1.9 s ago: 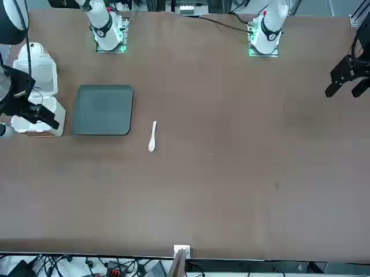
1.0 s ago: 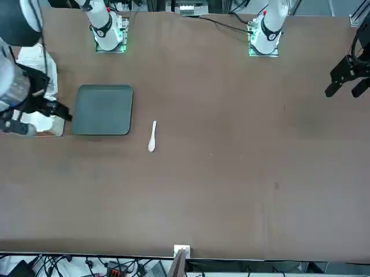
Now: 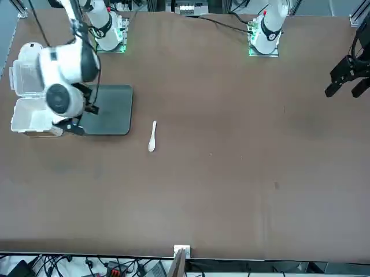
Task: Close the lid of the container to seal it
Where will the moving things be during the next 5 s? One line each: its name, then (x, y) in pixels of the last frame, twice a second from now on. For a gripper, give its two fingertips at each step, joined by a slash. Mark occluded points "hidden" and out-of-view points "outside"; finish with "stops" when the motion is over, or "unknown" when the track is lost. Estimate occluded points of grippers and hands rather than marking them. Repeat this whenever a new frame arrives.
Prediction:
white plastic container with hinged lid: (36, 99) (36, 99) (36, 99) (36, 99) (36, 99) (35, 98) (34, 97) (34, 106) (35, 112) stops
left black gripper: (97, 111)/(84, 107) (98, 104)/(87, 104) (87, 96)/(80, 99) (74, 89)/(70, 94) (65, 83)/(62, 88) (49, 81)/(47, 85) (46, 79)/(45, 84) (35, 85)/(32, 89) (21, 101)/(17, 104) (12, 108)/(7, 110) (7, 106)/(3, 107)

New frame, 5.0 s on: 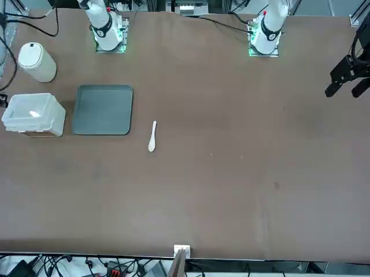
left black gripper: (7, 106)/(3, 107) (17, 113)/(13, 114) (24, 117)/(21, 118) (28, 118)/(24, 119) (32, 121)/(28, 122) (31, 121)/(27, 122) (30, 121)/(27, 122) (29, 121)/(25, 122) (28, 122)/(25, 123) (27, 122)/(24, 123) (23, 117)/(19, 118)

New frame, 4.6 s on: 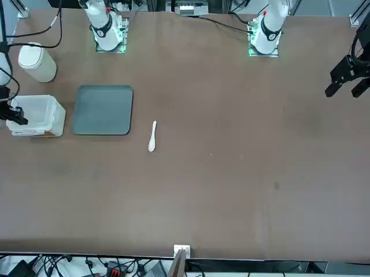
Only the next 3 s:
left black gripper: (27, 122)/(24, 123) (22, 115)/(17, 116) (17, 109)/(10, 109) (17, 98)/(3, 98) (32, 95)/(11, 92) (37, 92)/(13, 88) (41, 93)/(17, 90)

